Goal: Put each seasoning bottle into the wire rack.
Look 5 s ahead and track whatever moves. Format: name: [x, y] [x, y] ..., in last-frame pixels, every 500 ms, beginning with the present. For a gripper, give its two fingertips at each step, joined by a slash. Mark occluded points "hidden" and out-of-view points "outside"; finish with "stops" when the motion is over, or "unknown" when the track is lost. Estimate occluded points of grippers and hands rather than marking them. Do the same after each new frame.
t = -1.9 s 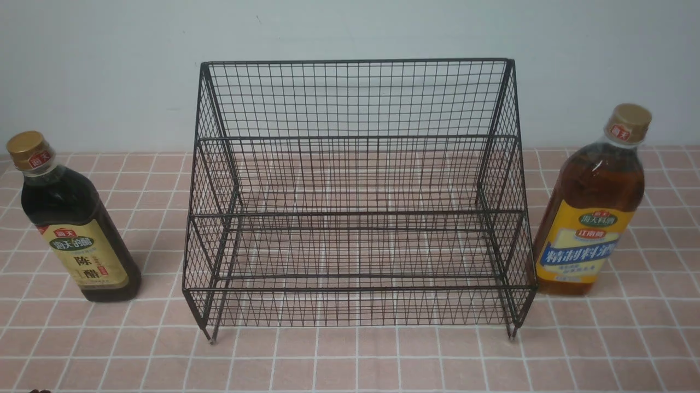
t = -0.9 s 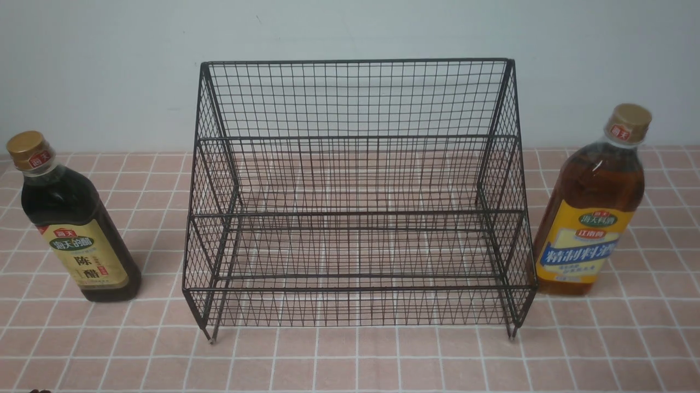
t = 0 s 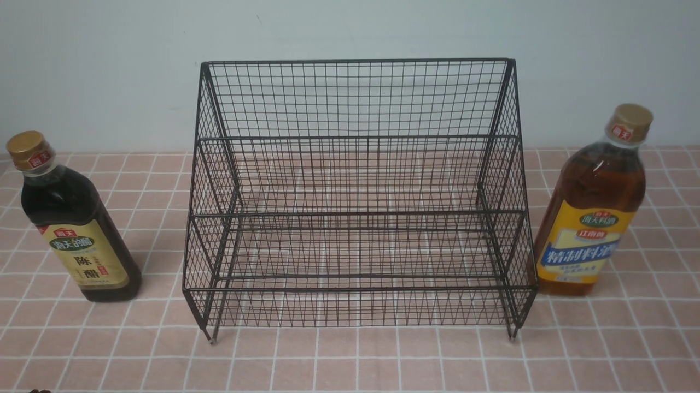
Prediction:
amber cooking wine bottle: [592, 207] [592, 207] [592, 207] [592, 207] [607, 188] [633, 155] [658, 122] [621, 67] [543, 75] [510, 87] [505, 86]
robot's right gripper: outside outside [632, 55]/[675, 51] [605, 95]/[650, 91] [599, 111]/[642, 107] [590, 129]/[621, 122] outside outside outside outside outside

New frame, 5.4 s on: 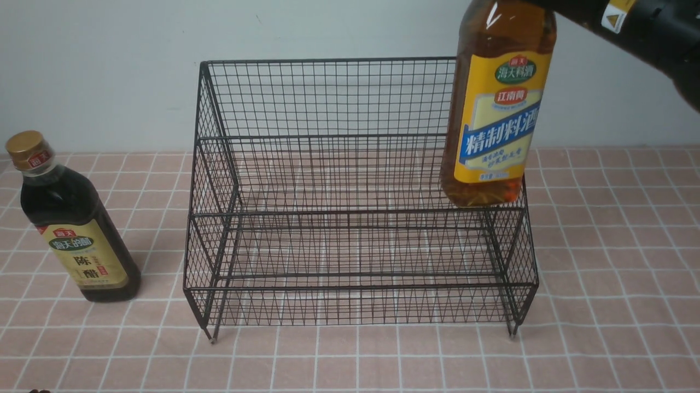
amber cooking wine bottle: [501, 84] [474, 100] [482, 140] [466, 159] [456, 169] stops
robot's right gripper: outside outside [458, 27]/[488, 22] [440, 75]/[469, 69] [455, 19]/[505, 13] outside outside outside outside outside outside

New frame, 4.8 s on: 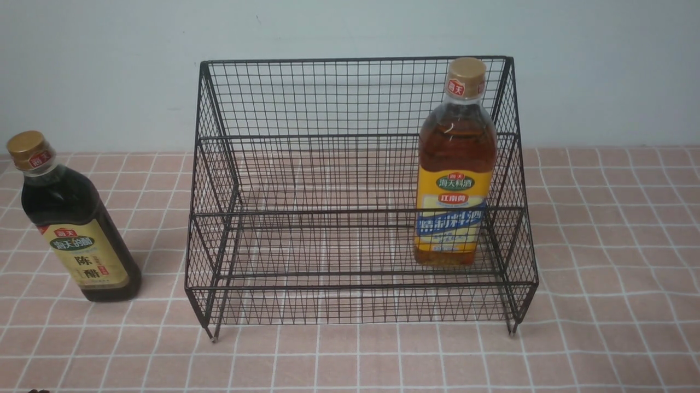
dark vinegar bottle: [75, 224] [75, 224] [75, 224] [75, 224] [75, 224] [75, 224] [75, 224] [74, 198] [69, 133] [65, 67] [108, 25]
robot's left gripper: outside outside outside outside outside outside outside outside/[18, 124] [9, 122]/[47, 117] outside outside

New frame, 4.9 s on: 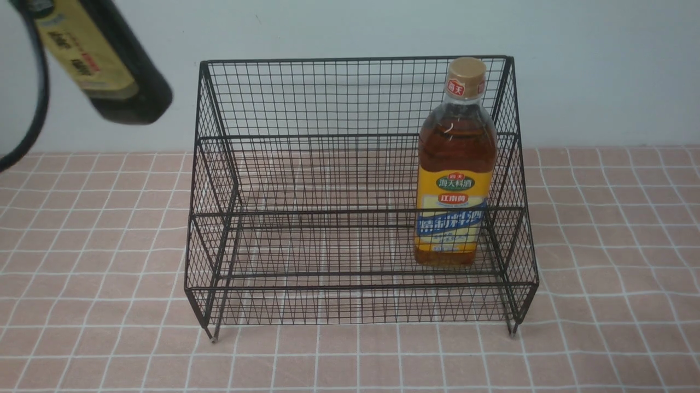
dark vinegar bottle: [81, 23] [185, 29] [230, 54] [250, 91] [270, 127] [293, 131] [288, 134] stops
robot's left gripper: outside outside outside outside [217, 7]/[244, 1] outside outside [57, 3]/[57, 3] outside outside outside

